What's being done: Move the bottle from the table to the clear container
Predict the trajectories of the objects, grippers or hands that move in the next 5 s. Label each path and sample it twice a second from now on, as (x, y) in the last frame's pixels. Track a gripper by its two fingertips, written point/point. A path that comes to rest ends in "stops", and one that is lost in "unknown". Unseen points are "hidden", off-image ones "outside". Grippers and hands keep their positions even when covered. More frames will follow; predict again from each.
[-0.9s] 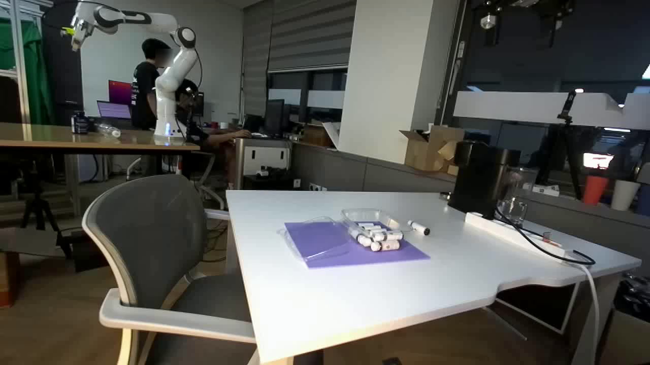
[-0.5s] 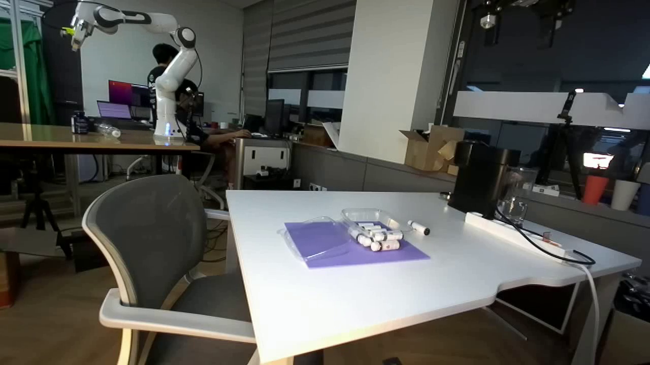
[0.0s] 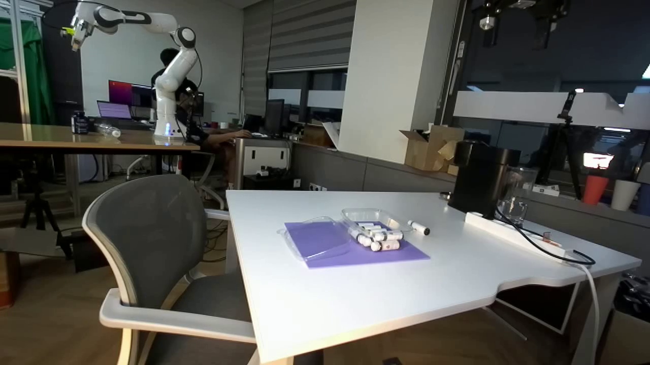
gripper: (535, 49)/(491, 45) (529, 82)/(504, 81) (515, 105)/(493, 104) (515, 103)/(493, 102) (505, 110)/(483, 109) (465, 152)/(447, 151) (438, 192)/(421, 192) (428, 212)/(408, 213) (430, 218)/(407, 218) (426, 222)/(405, 223) (421, 224)/(411, 225)

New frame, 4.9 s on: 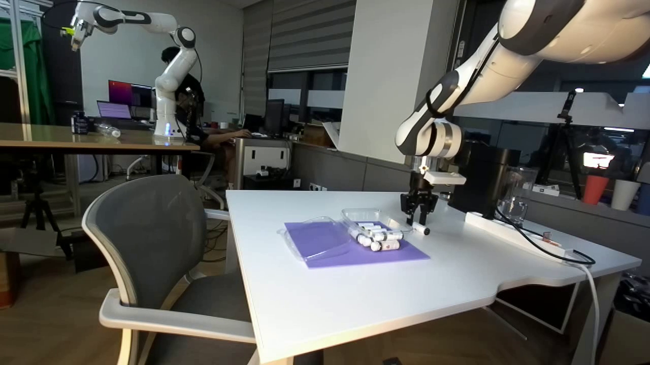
small white bottle with dark cap: (418, 227) (420, 227) (404, 212) (387, 197) (382, 201) (386, 214) (393, 217) (390, 214) (382, 214) (379, 221) (380, 228)
gripper: (422, 224)/(410, 225) (420, 225)/(415, 225) (418, 202)/(412, 202) (386, 184)/(381, 184) (381, 200)/(377, 200) (386, 213)/(382, 214) (389, 215)/(389, 217) (386, 211)/(389, 214) (376, 209)/(380, 213) (374, 219)/(379, 223) (374, 221)/(382, 228)

